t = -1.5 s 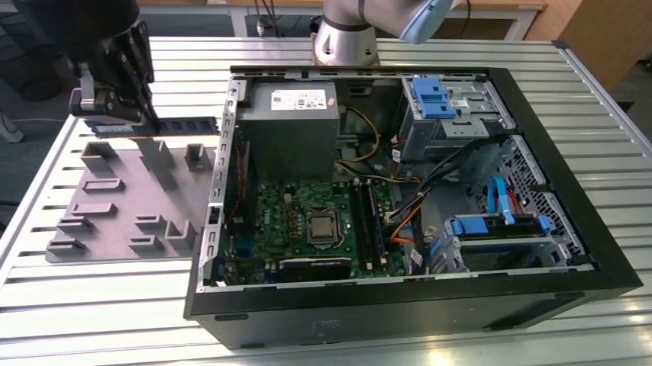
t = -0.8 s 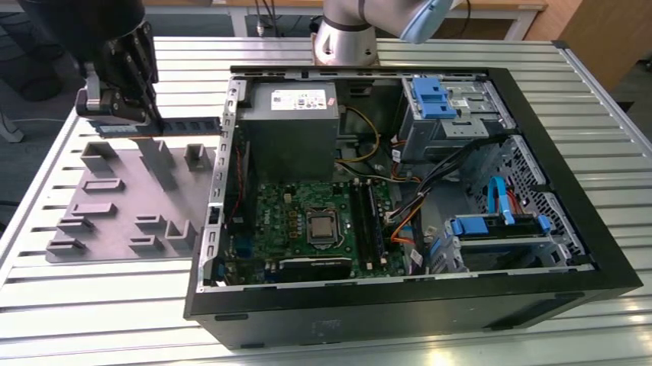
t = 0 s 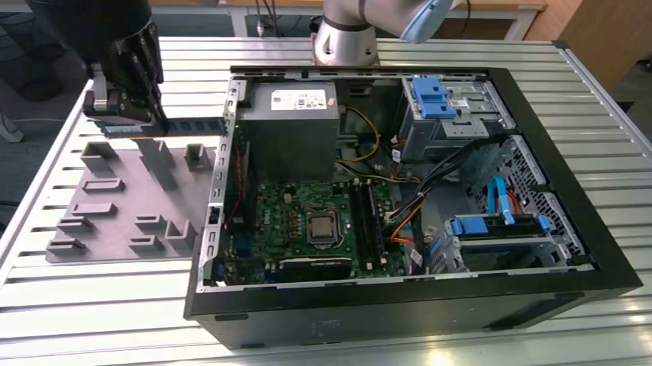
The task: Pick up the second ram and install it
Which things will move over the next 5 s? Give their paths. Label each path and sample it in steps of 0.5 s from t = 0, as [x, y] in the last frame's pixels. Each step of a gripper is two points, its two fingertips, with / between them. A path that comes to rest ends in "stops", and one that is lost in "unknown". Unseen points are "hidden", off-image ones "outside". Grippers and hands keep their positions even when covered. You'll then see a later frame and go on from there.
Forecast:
blue RAM stick: [162, 127] [169, 127] [177, 128] [184, 128] [192, 128] [200, 128] [207, 128] [213, 128] [217, 129] [223, 129] [228, 129]
gripper: [158, 132]/[157, 135] [162, 132]/[161, 135] [170, 133]/[169, 135] [179, 133]/[178, 136] [188, 133]/[187, 136] [196, 133]/[196, 136] [202, 133]/[201, 136] [208, 133]/[207, 136] [213, 134]/[212, 136] [217, 134]/[217, 137] [222, 134]/[221, 137]

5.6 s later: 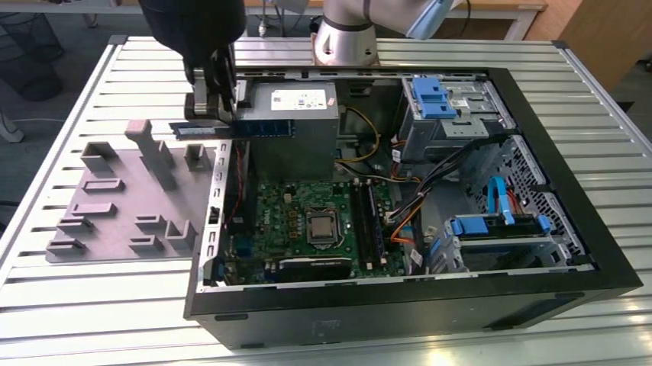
blue RAM stick: [232, 129] [237, 130] [241, 130] [249, 130] [256, 130] [263, 130] [275, 130] [293, 131] [314, 131] [335, 132] [355, 132]
gripper: [227, 134]/[227, 137] [231, 134]/[231, 137] [236, 134]/[235, 137] [240, 135]/[240, 137] [246, 135]/[245, 137] [253, 135]/[253, 138] [267, 135]/[267, 138] [287, 135]/[287, 138] [307, 135]/[307, 138] [326, 135]/[326, 138] [345, 136]/[346, 138]

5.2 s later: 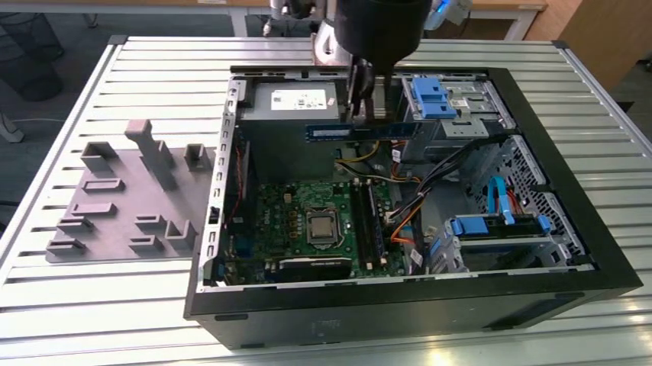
blue RAM stick: [363, 132] [372, 132] [373, 132] stops
gripper: [353, 136]/[353, 138] [363, 136]/[364, 139] stops

